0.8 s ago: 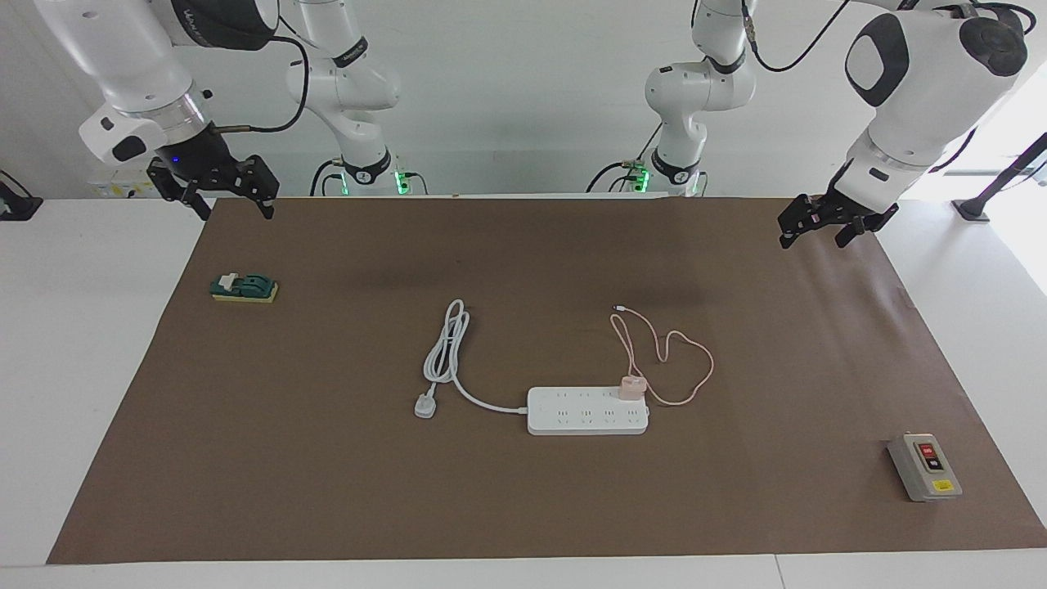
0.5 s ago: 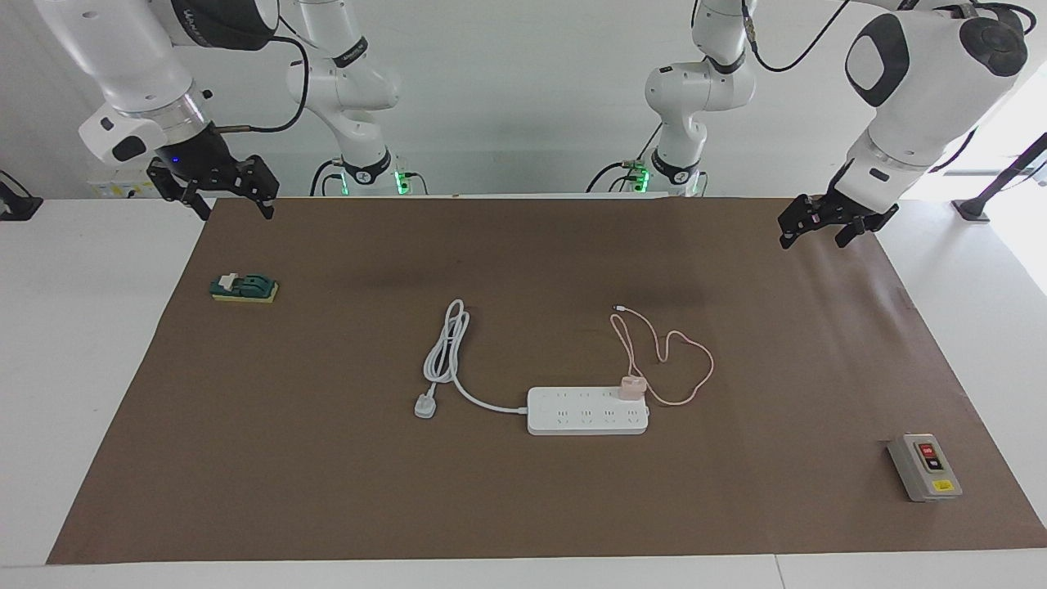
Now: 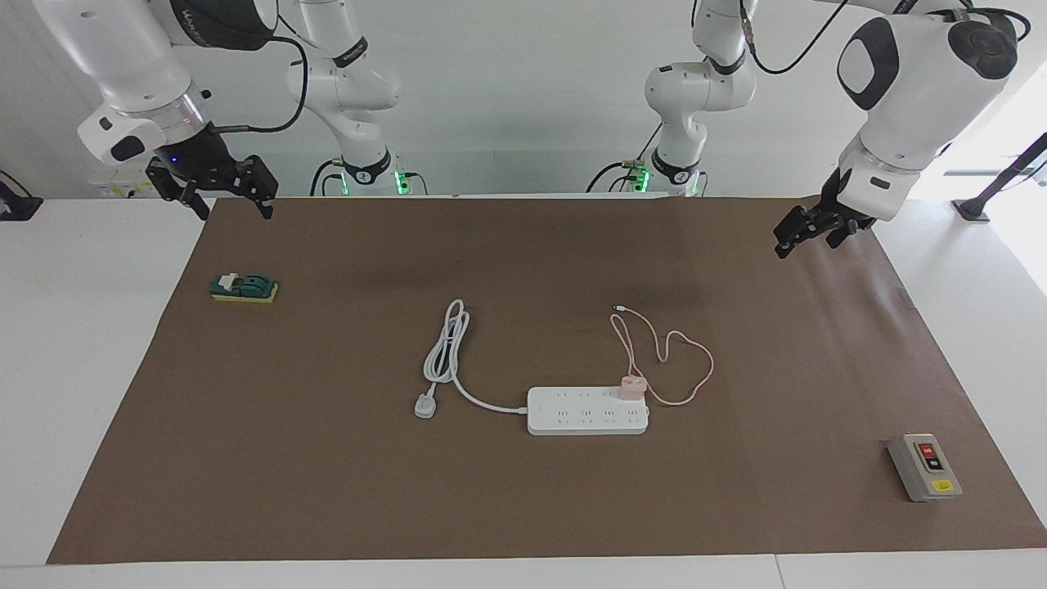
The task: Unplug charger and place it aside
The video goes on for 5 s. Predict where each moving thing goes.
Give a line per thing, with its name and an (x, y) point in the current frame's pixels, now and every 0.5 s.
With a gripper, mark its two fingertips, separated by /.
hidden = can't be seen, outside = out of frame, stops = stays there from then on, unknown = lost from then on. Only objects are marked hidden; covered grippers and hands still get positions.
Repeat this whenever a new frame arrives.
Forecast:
pink charger with cable: (633, 388) (633, 388) (633, 388) (633, 388) (633, 388) (633, 388) (633, 388) (633, 388) (643, 378) (657, 365) (679, 353)
robot's left gripper: (778, 269)/(821, 252) (736, 340)/(747, 301) (677, 384)/(669, 340) (642, 396)/(631, 353) (638, 396)/(627, 355) (638, 395)/(631, 373) (637, 395)/(633, 381) (637, 395)/(633, 381) (637, 395)/(633, 380) (667, 371)/(664, 355) (678, 359)/(689, 347)
robot's right gripper: (207, 215)/(266, 214) (269, 232)/(319, 237) (411, 298)/(439, 321) (500, 334)/(514, 372) (535, 362)/(546, 405) (538, 381)/(547, 425) (541, 387)/(550, 431) stops

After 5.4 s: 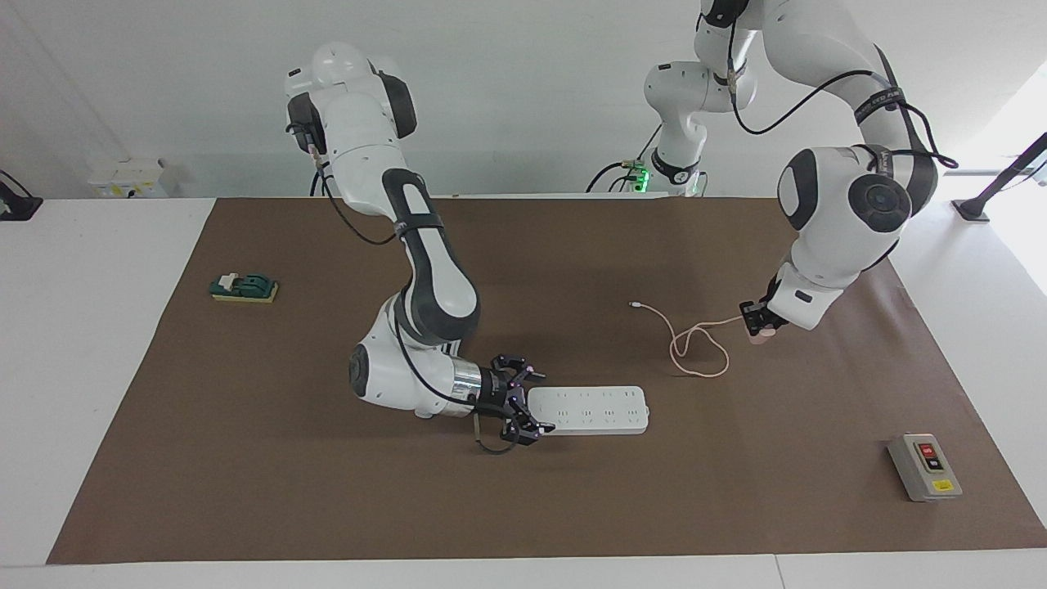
pink charger with cable: (762, 332) (810, 338) (820, 344) stops
robot's left gripper: (750, 332)/(766, 328) (816, 326)/(841, 324) (859, 299)/(910, 295) (832, 269)/(879, 256) (828, 262)/(874, 247) (823, 256)/(870, 242) (800, 241)/(851, 234) (792, 235)/(843, 230) (785, 234)/(836, 230) (781, 238)/(832, 234) (775, 240)/(826, 237)
robot's right gripper: (544, 383)/(553, 427) (466, 341)/(481, 385) (365, 311)/(397, 342) (244, 300)/(294, 305) (177, 259)/(237, 257) (180, 201)/(241, 200) stops

